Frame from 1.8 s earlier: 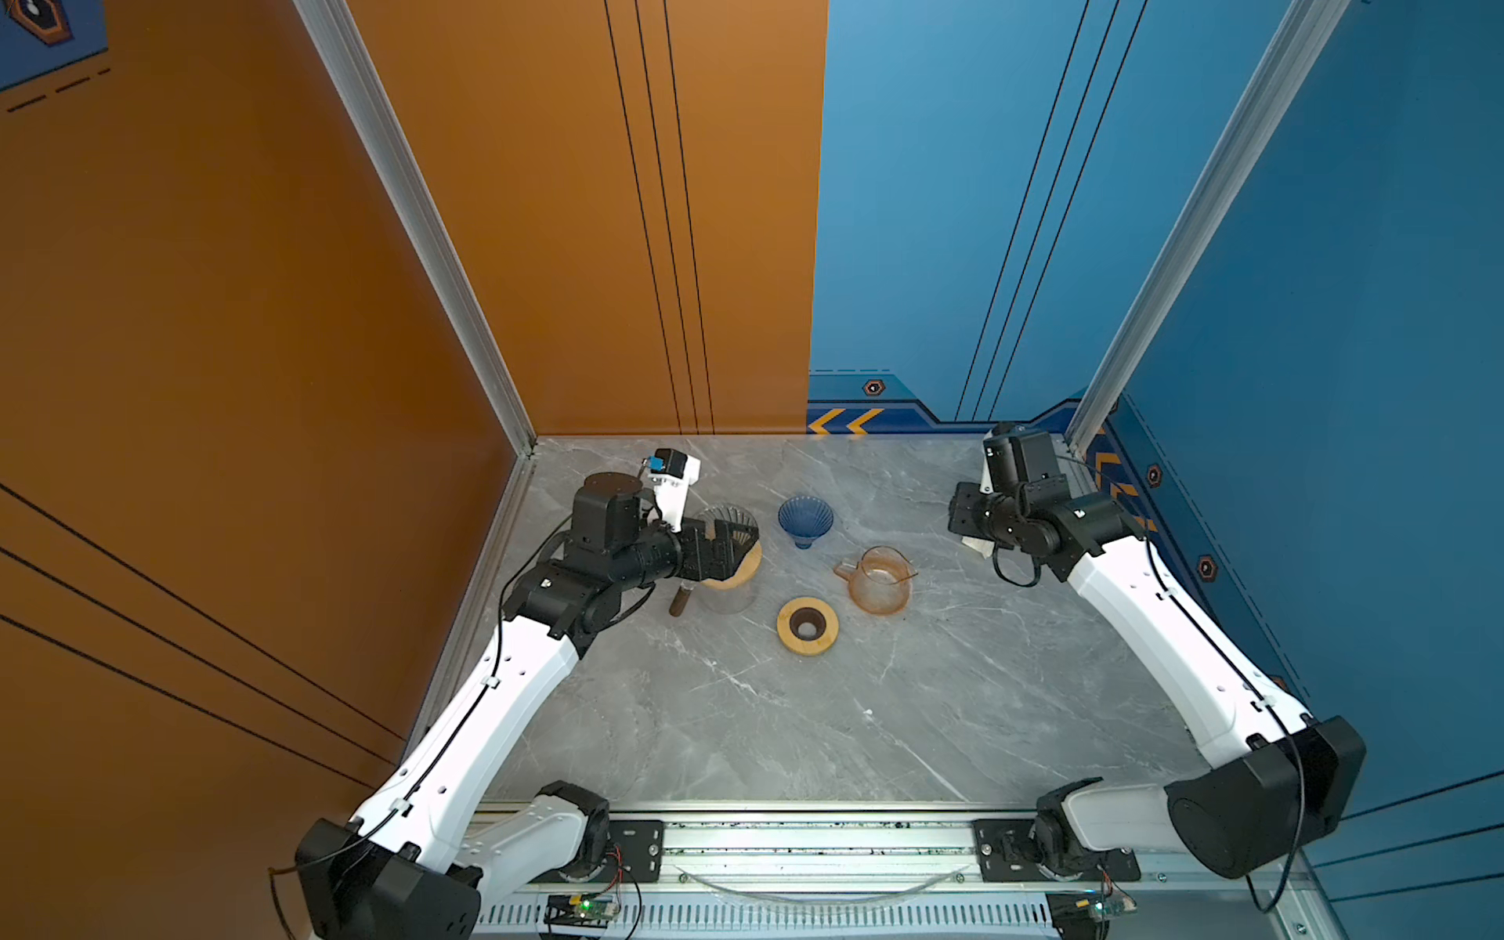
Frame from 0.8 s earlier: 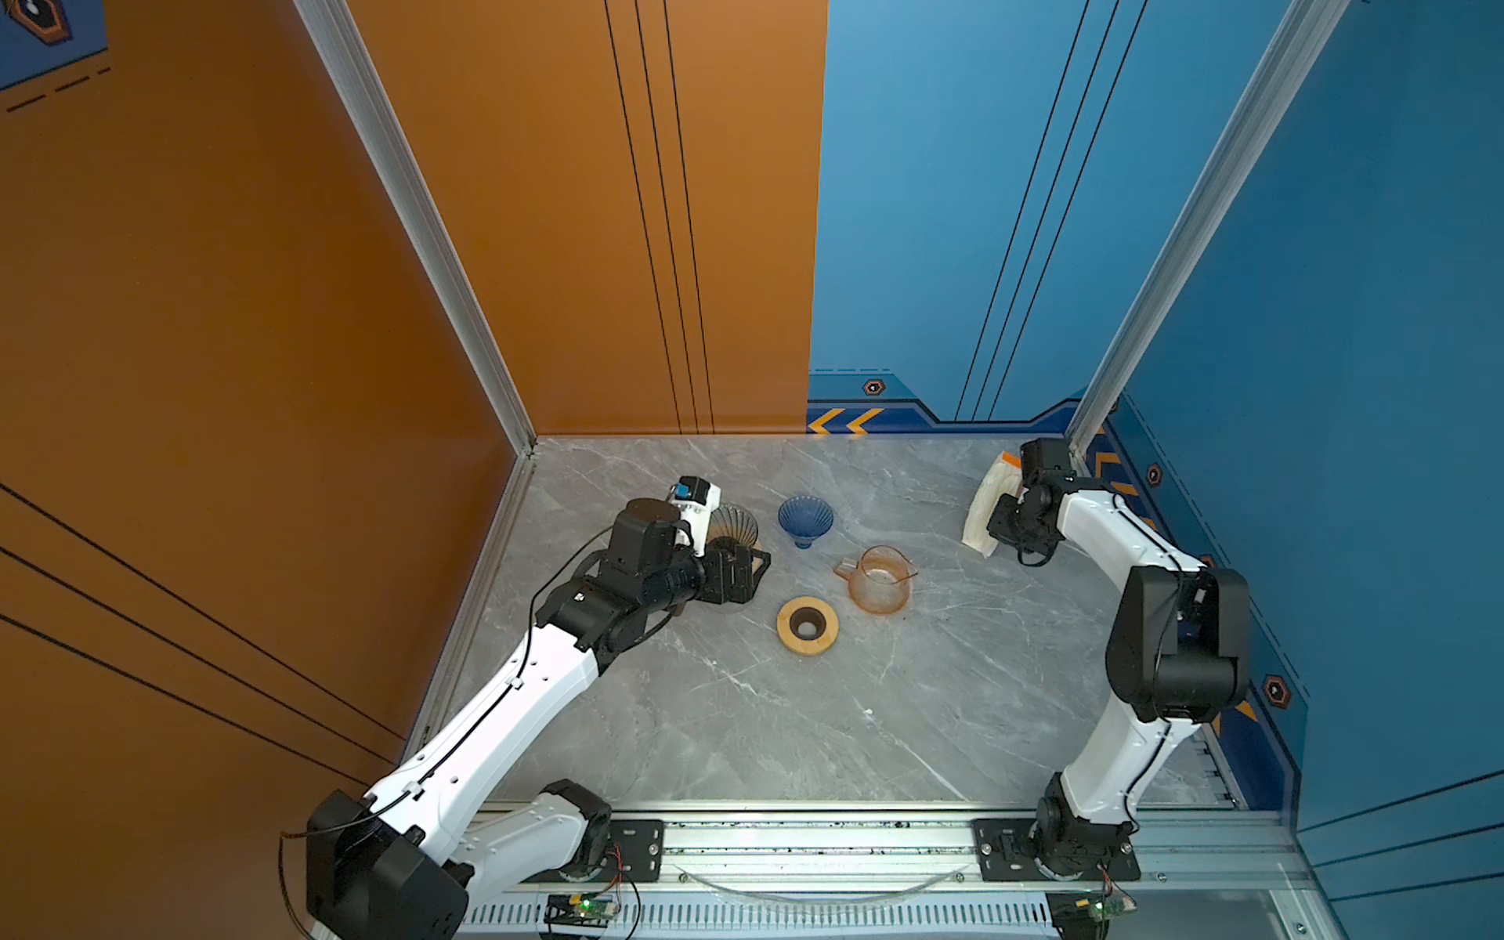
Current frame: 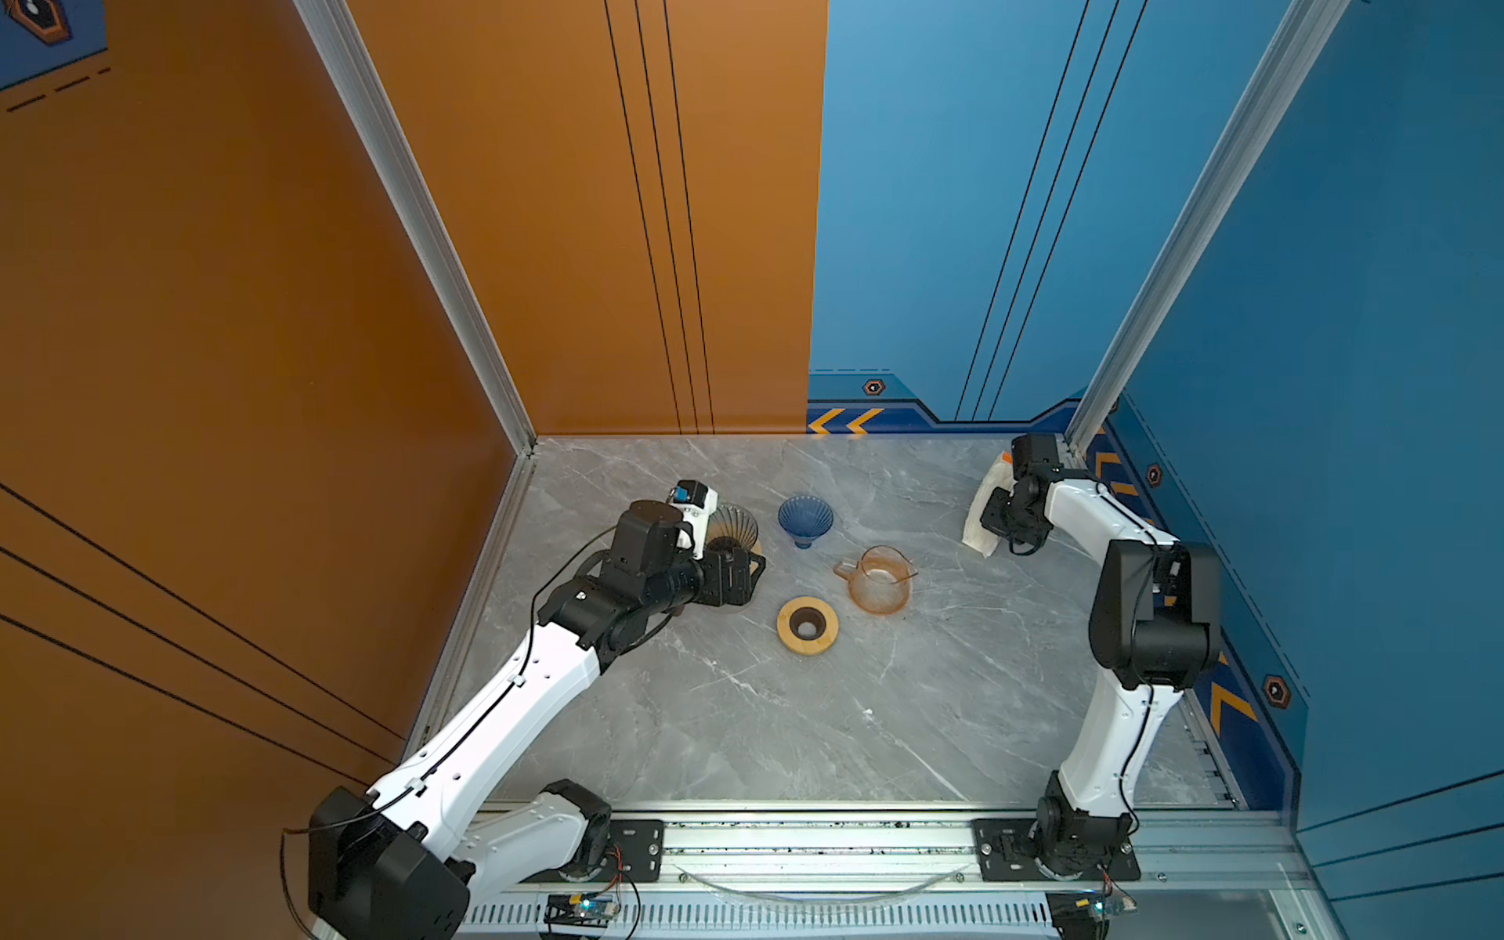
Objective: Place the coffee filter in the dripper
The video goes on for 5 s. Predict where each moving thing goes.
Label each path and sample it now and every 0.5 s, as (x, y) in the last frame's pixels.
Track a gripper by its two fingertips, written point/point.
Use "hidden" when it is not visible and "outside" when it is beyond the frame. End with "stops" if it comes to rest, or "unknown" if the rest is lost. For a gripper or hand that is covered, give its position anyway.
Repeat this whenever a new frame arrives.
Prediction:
robot's right gripper: (998, 528)/(1004, 531) (1001, 528)/(1003, 529) (1004, 528)/(1004, 528) (1011, 539)/(1011, 539) (1009, 537)/(1010, 537) (1013, 547)/(1014, 547) (1013, 553)/(1024, 554) (1011, 544)/(1022, 546) (1012, 544)/(1013, 544) (1017, 536)/(1018, 536) (1029, 528)/(1030, 528)

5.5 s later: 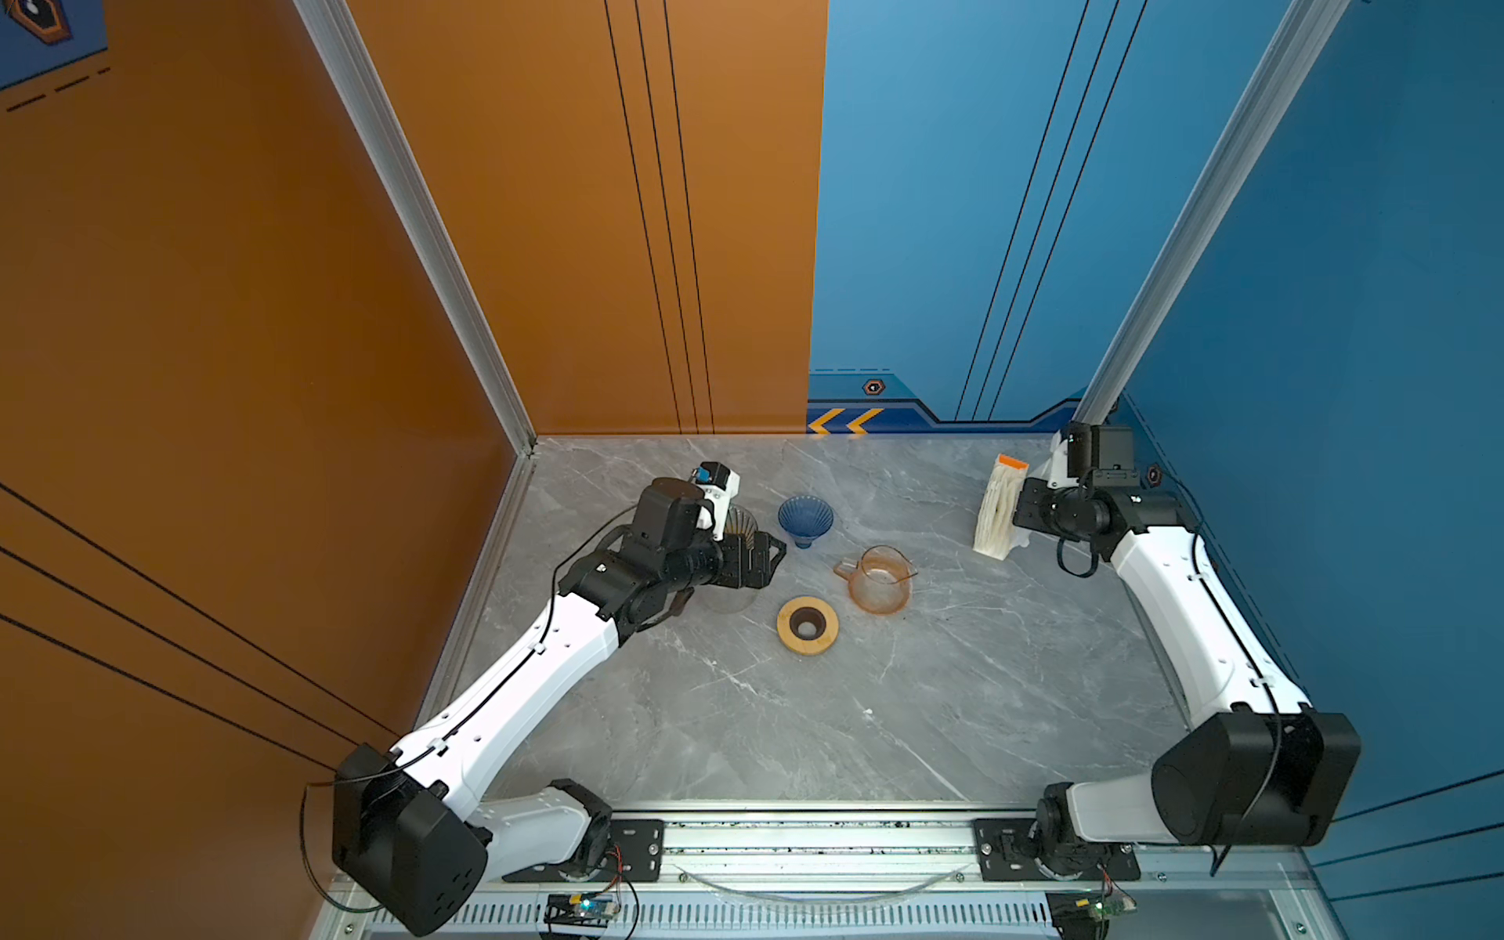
white paper coffee filter: (1036, 501) (921, 473) (822, 478) (772, 491) (752, 495) (748, 501) (747, 510) (745, 517) (736, 525) stops
robot's left gripper: (731, 543)/(785, 550) (725, 529)/(781, 538) (696, 529)/(757, 537) (709, 537)/(768, 548) (720, 538)/(778, 551) (711, 534)/(769, 545) (693, 527)/(753, 536) (674, 521)/(736, 527) (667, 523)/(726, 526) stops
robot's right gripper: (1030, 507)/(1030, 507) (920, 475)/(921, 475) (824, 479)/(824, 479) (769, 501)/(770, 501) (756, 509)/(757, 510) (754, 514)/(755, 514) (753, 518)/(754, 518) (753, 532)/(754, 532) (746, 540)/(746, 540) (737, 535)/(745, 536) (743, 528)/(757, 528)

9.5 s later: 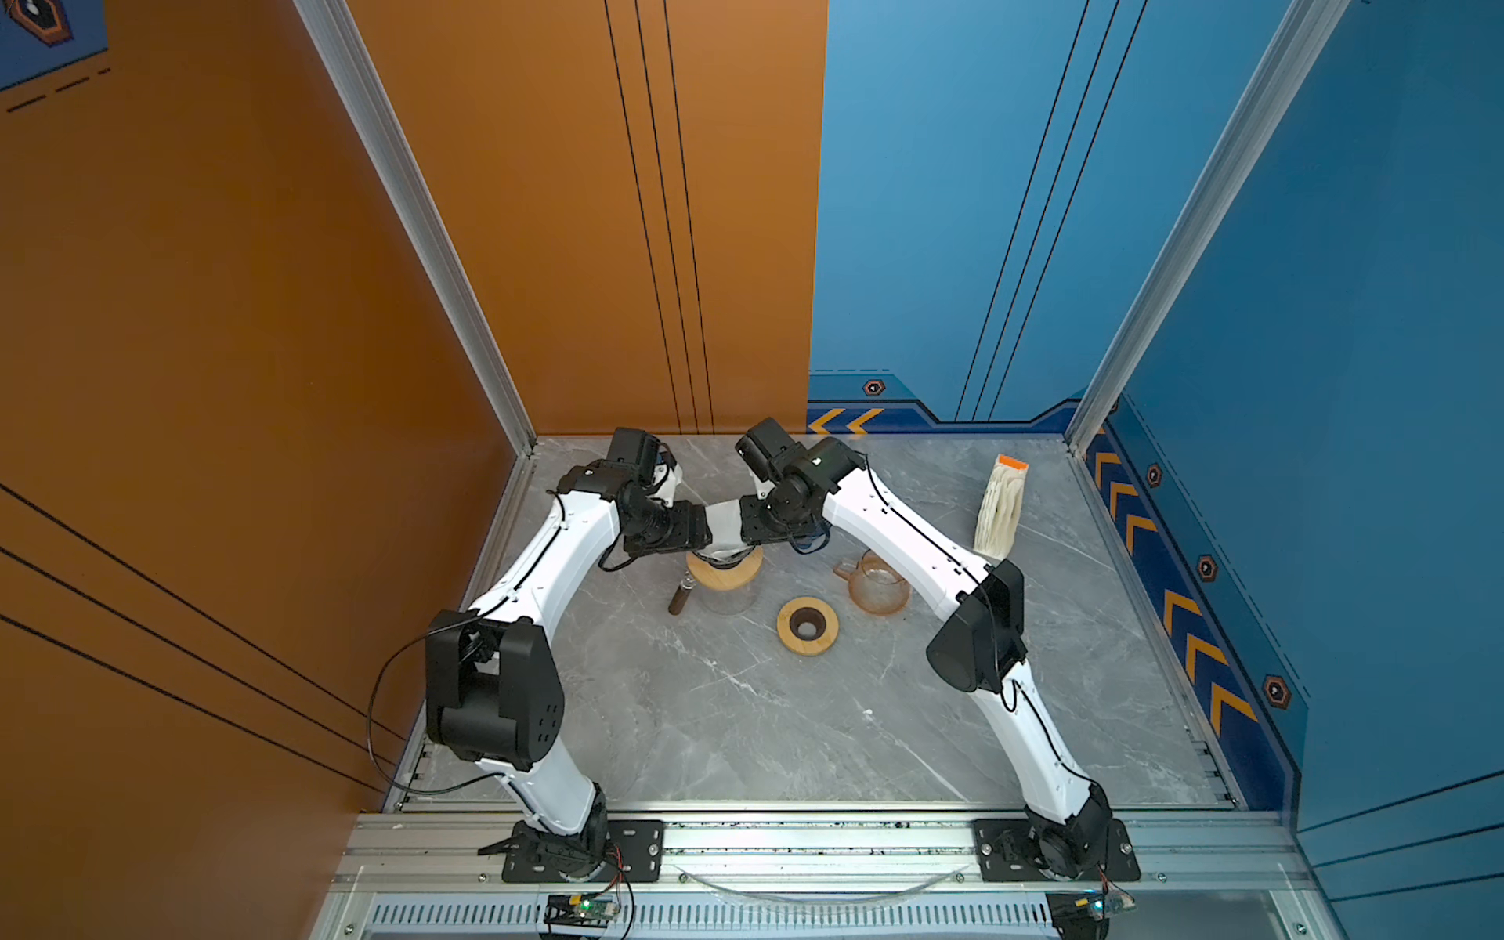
robot's left gripper: (668, 544)/(710, 539) (668, 540)/(704, 535) (668, 544)/(703, 539) (669, 544)/(703, 540) (670, 546)/(704, 542) (671, 548)/(706, 543) (667, 540)/(709, 534) (661, 526)/(708, 519) (654, 507)/(707, 502) (672, 540)/(725, 546) (700, 614)/(741, 625)
robot's right gripper: (746, 537)/(771, 534) (743, 539)/(768, 537) (741, 532)/(769, 528) (749, 519)/(777, 515) (748, 525)/(776, 521) (748, 530)/(776, 526) (743, 532)/(772, 528) (743, 521)/(773, 517) (757, 515)/(788, 512) (795, 541)/(828, 539) (841, 593)/(870, 599)

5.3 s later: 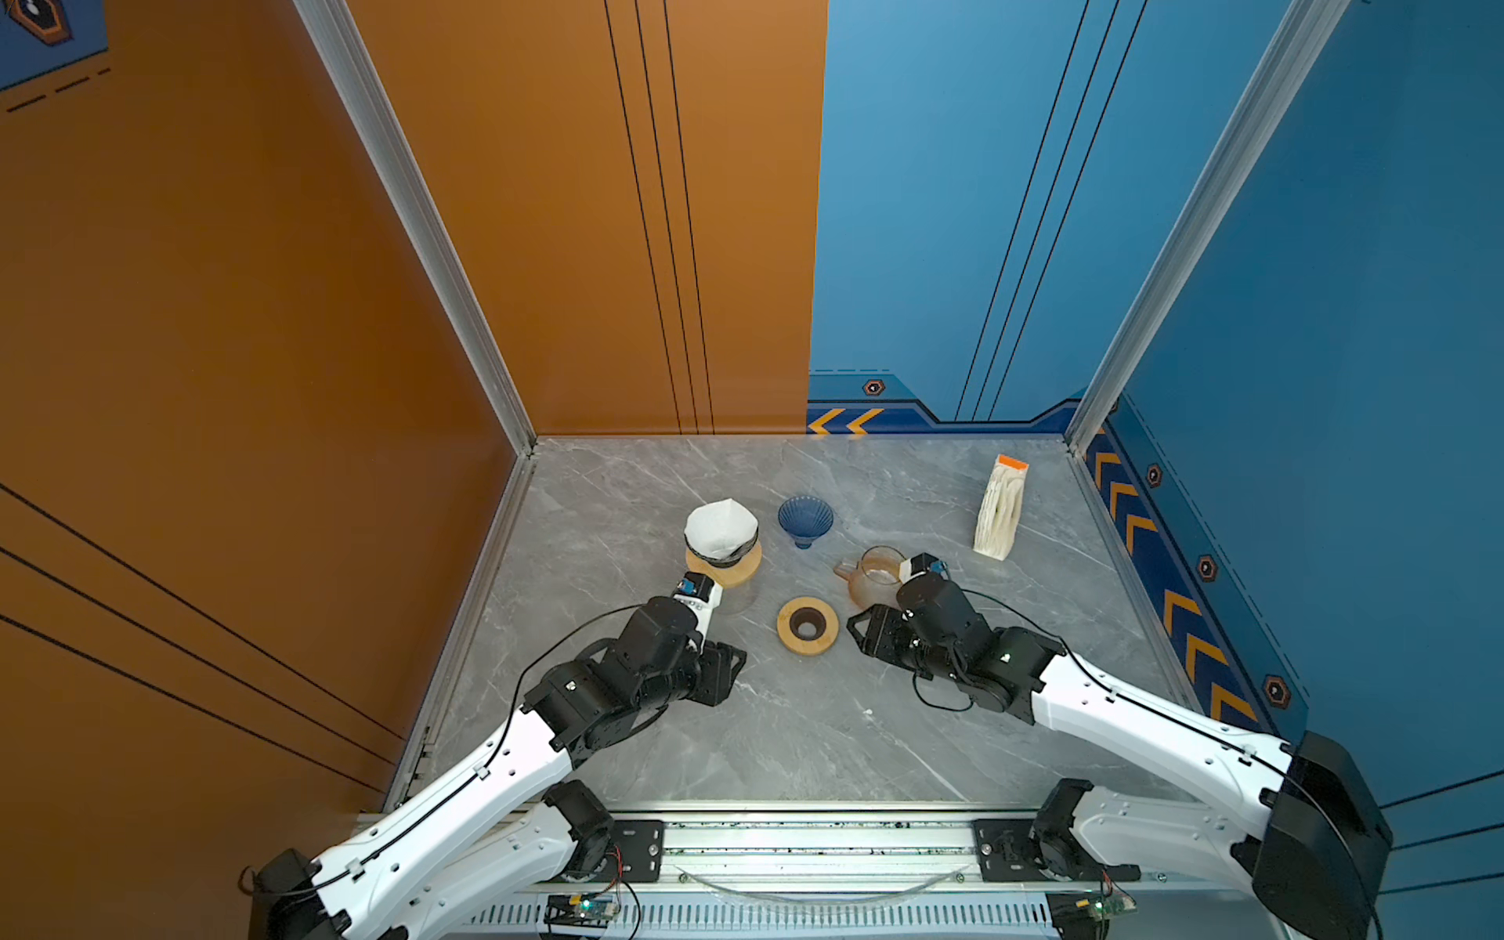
robot's left gripper: (717, 651)/(745, 658) (760, 652)/(762, 653) (775, 654)/(777, 655) (784, 634)/(785, 634) (785, 642)/(786, 642) (788, 638)/(789, 638) (790, 637)/(791, 637) (794, 633)/(796, 633) (793, 638)/(794, 638) stops
robot's right gripper: (852, 624)/(878, 634) (843, 634)/(864, 647) (827, 636)/(845, 650) (830, 637)/(846, 650) (824, 628)/(837, 640) (825, 627)/(837, 639) (824, 631)/(837, 641) (826, 631)/(839, 642) (825, 631)/(838, 641) (819, 626)/(832, 636) (810, 631)/(821, 639)

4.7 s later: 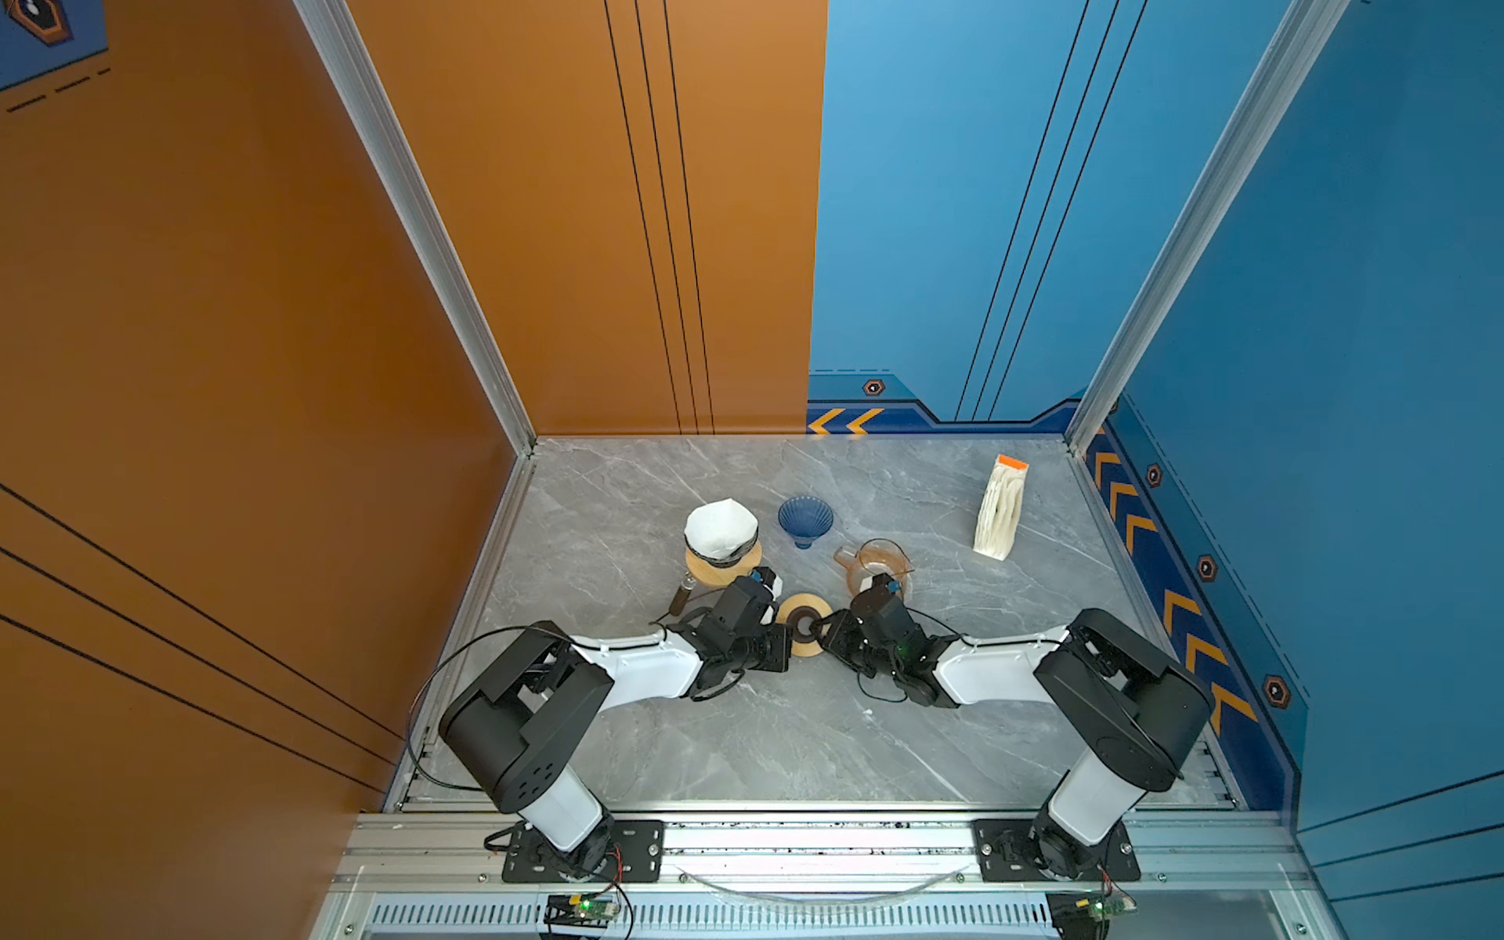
wooden ring with dark centre: (806, 623) (804, 620) (804, 616) (814, 597) (833, 572) (871, 548) stops
robot's left gripper: (789, 643)/(790, 644) (789, 644)/(790, 645) (790, 640)/(791, 640) (790, 624)/(791, 624) (761, 599)/(782, 604) (749, 580)/(803, 598) (772, 587)/(825, 608) stops
robot's right gripper: (815, 628)/(828, 637) (810, 630)/(818, 636) (809, 624)/(814, 628) (818, 623)/(822, 626) (841, 581)/(845, 583) (892, 545)/(895, 547) (897, 556)/(900, 559) (896, 560)/(898, 563) (893, 558)/(895, 561) (895, 554)/(900, 560) (901, 550)/(907, 557)

